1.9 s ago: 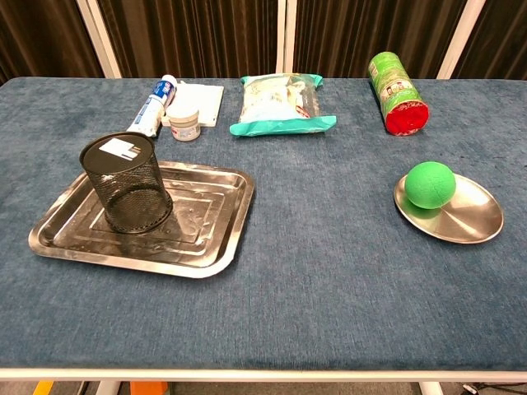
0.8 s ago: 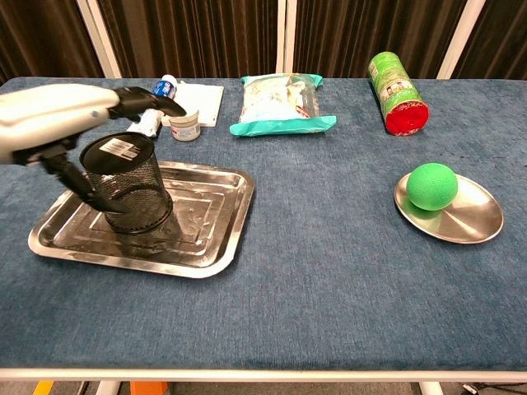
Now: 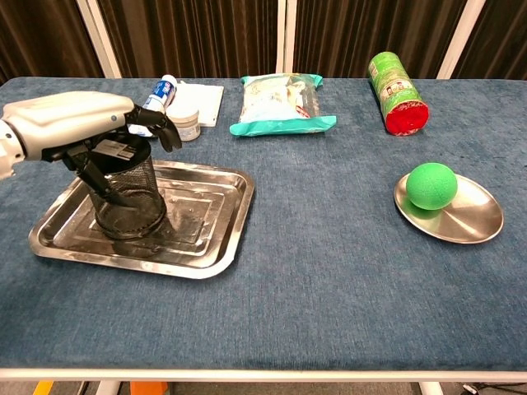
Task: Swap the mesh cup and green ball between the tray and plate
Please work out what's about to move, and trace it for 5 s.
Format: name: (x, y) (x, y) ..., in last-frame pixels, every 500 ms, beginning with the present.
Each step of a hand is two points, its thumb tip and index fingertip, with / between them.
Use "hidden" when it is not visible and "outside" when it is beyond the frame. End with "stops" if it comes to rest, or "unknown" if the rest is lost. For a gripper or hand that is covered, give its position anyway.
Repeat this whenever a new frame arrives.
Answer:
black mesh cup: (123, 185) (149, 148) (242, 133) (288, 134) (300, 138) stops
green ball: (432, 186) (432, 186) (432, 186) (432, 186) (432, 186) (432, 186) (432, 186) (432, 186) (432, 186) (440, 190) (449, 193)
left robot hand: (136, 206)/(170, 151) (165, 168)/(193, 123) (262, 150)/(287, 109) (309, 150)/(334, 110) (316, 153)/(346, 106) (281, 152)/(320, 89) (147, 147)/(179, 67) outside outside (0, 189)/(9, 105) (0, 189)/(11, 105)
right robot hand: outside outside outside outside outside outside outside (462, 207)/(417, 116) (449, 215)/(411, 142) (431, 222)/(410, 184) (431, 218)/(420, 188)

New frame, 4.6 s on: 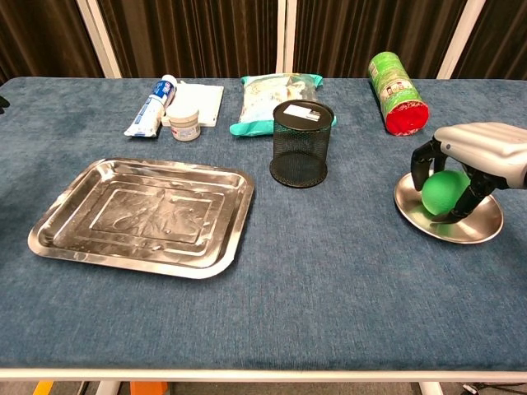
black mesh cup: (301, 142) (301, 142) (301, 142) (301, 142) (301, 142) (301, 142) (301, 142) (301, 142) (308, 130) (365, 109) (456, 157)
green ball: (447, 193) (450, 193) (397, 180) (351, 182) (323, 204) (310, 206) (304, 205) stops
right robot hand: (431, 220)/(418, 190) (431, 217)/(421, 188) (382, 210)/(365, 176) (338, 213)/(318, 179) (316, 232)/(295, 197) (327, 212)/(291, 159) (339, 139)/(302, 59) (308, 147)/(269, 75) (310, 142)/(283, 102) (369, 122)/(340, 72) (466, 168)/(428, 118)

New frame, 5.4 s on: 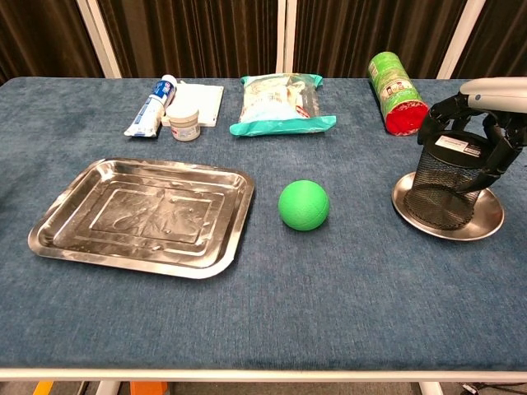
green ball: (304, 205) (304, 205) (304, 205) (304, 205) (304, 205) (304, 205) (303, 206) (282, 200) (199, 172) (156, 189) (171, 192)
left robot hand: outside outside (81, 225)/(120, 140) (176, 229)/(222, 146) (261, 236)/(311, 158) (296, 244)/(345, 171) (303, 240)/(336, 194) (292, 228)/(310, 195) (209, 199)/(227, 164) (150, 207)/(175, 161) (140, 200)/(176, 132)
right robot hand: (457, 189)/(420, 143) (466, 184)/(420, 115) outside outside outside outside outside outside outside outside outside

